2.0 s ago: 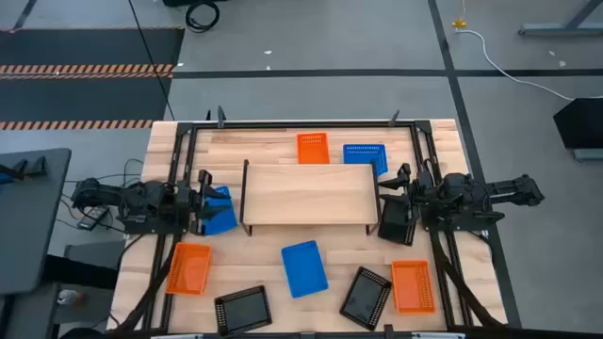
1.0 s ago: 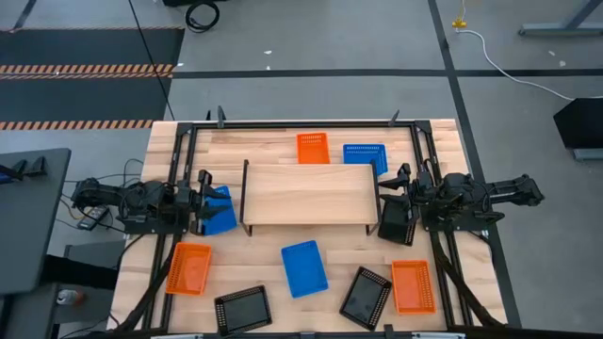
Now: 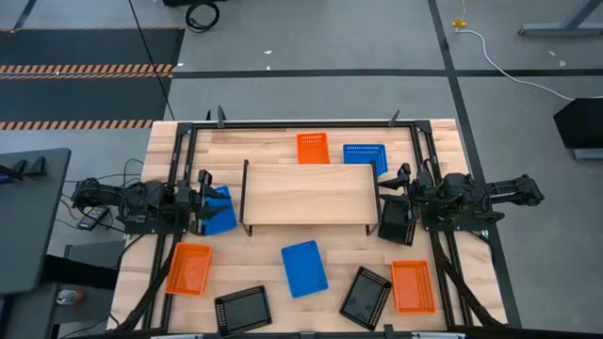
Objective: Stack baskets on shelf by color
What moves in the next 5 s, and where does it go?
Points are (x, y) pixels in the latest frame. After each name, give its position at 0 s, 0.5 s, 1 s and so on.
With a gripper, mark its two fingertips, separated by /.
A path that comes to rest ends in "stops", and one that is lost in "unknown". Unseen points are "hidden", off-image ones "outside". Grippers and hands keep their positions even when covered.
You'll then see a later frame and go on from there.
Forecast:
robot's left gripper: (231, 198)/(230, 207) (231, 198)/(230, 207) (231, 198)/(230, 207) (231, 198)/(230, 207) (231, 198)/(230, 207) (231, 198)/(230, 207) (231, 198)/(229, 206) (228, 182)/(228, 191) (231, 194)/(232, 205) (225, 217)/(227, 230) (214, 220)/(216, 236)
robot's right gripper: (379, 194)/(378, 183) (379, 194)/(378, 183) (379, 194)/(378, 183) (379, 194)/(378, 183) (379, 194)/(378, 183) (379, 194)/(378, 183) (382, 192)/(380, 181) (386, 188)/(384, 177) (392, 184)/(391, 171) stops

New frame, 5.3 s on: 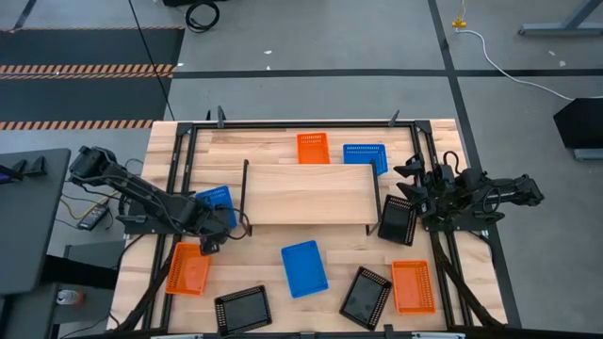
blue plastic basket: (216, 210) (215, 202) (214, 194) (234, 179) (249, 179) (260, 188) (266, 192) stops
robot's left gripper: (212, 222)/(215, 236) (213, 228)/(213, 228) (208, 217)/(208, 217) (219, 197)/(219, 197) (250, 205)/(250, 206) (255, 210)/(255, 211) (258, 211)/(258, 217) (257, 210)/(258, 217) (260, 207)/(260, 215) (259, 246)/(259, 254) (249, 276)/(249, 285)

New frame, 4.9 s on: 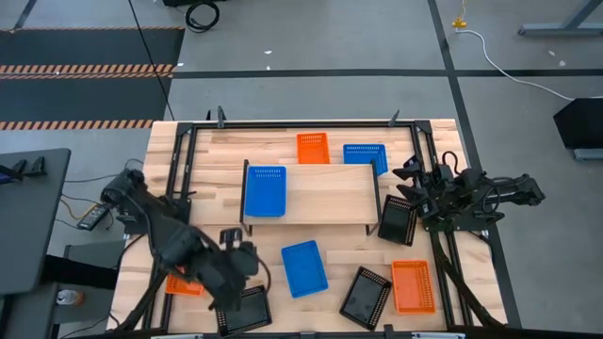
black plastic basket: (243, 311) (243, 311) (243, 311) (243, 311) (243, 311) (246, 305) (252, 296) (280, 283) (310, 262) (322, 213) (309, 186)
robot's left gripper: (250, 270)/(250, 279) (249, 294)/(250, 303) (255, 309)/(254, 317) (229, 314)/(224, 321) (223, 313)/(213, 320) (227, 311)/(215, 319) (232, 310)/(231, 310) (260, 316)/(260, 316) (299, 284)/(299, 284) (314, 238)/(314, 238) (300, 210)/(301, 210)
robot's right gripper: (396, 185)/(392, 170) (398, 188)/(392, 173) (401, 188)/(396, 173) (400, 195)/(392, 181) (399, 196)/(390, 183) stops

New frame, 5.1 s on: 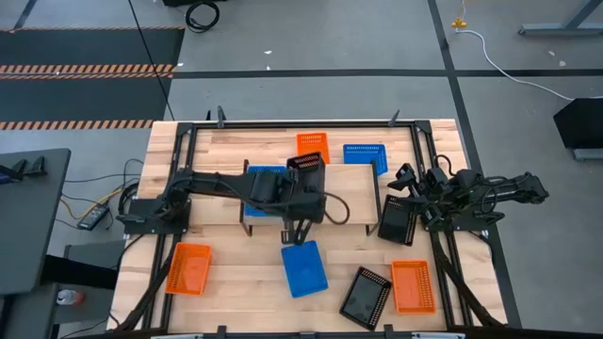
robot's left gripper: (301, 207)/(301, 207) (302, 197)/(302, 197) (301, 201)/(301, 201) (305, 209)/(305, 210) (306, 208)/(306, 210) (306, 205)/(306, 213) (314, 194)/(314, 204) (305, 171)/(306, 179) (303, 181)/(303, 184) (268, 187)/(268, 191) (251, 196)/(251, 199)
robot's right gripper: (395, 198)/(387, 185) (395, 198)/(388, 184) (395, 196)/(387, 182) (394, 197)/(387, 183) (394, 197)/(387, 183) (394, 197)/(387, 183) (394, 197)/(387, 183) (394, 197)/(388, 182) (381, 201)/(376, 185) (338, 212)/(337, 195) (306, 209)/(310, 192)

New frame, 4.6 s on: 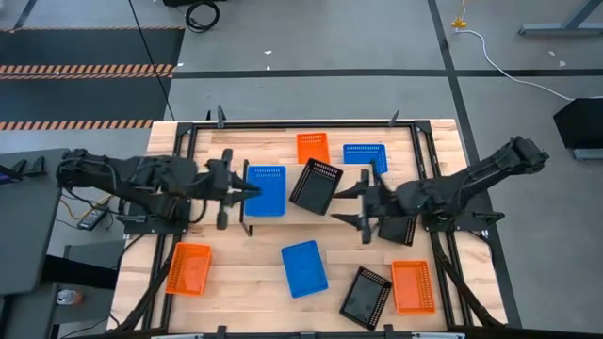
robot's left gripper: (262, 189)/(262, 193) (250, 201)/(250, 204) (243, 213)/(242, 216) (236, 219)/(235, 221) stops
robot's right gripper: (330, 214)/(330, 196) (303, 211)/(307, 193) (298, 209)/(304, 194) (306, 210)/(310, 202) (309, 209)/(309, 207) (309, 215)/(310, 213) (310, 217)/(310, 215) (307, 215)/(307, 211) (321, 216)/(323, 206) (346, 249)/(347, 238) (379, 283)/(383, 267)

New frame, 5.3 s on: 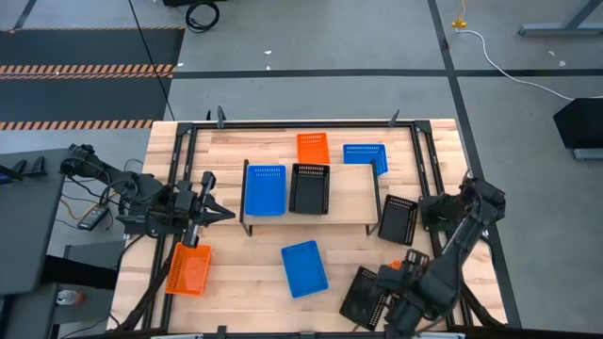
orange plastic basket: (413, 286) (413, 286) (413, 286) (412, 283) (414, 277) (409, 267) (372, 238) (355, 211) (357, 204) (356, 196) (355, 192)
robot's right gripper: (398, 299)/(404, 280) (412, 324)/(417, 307) (414, 318)/(418, 302) (413, 313)/(415, 305) (418, 315)/(419, 314) (410, 294)/(410, 294) (371, 267)/(371, 267) (352, 237)/(353, 236) (358, 233)/(358, 232) (353, 220)/(353, 219) (352, 219)/(353, 217)

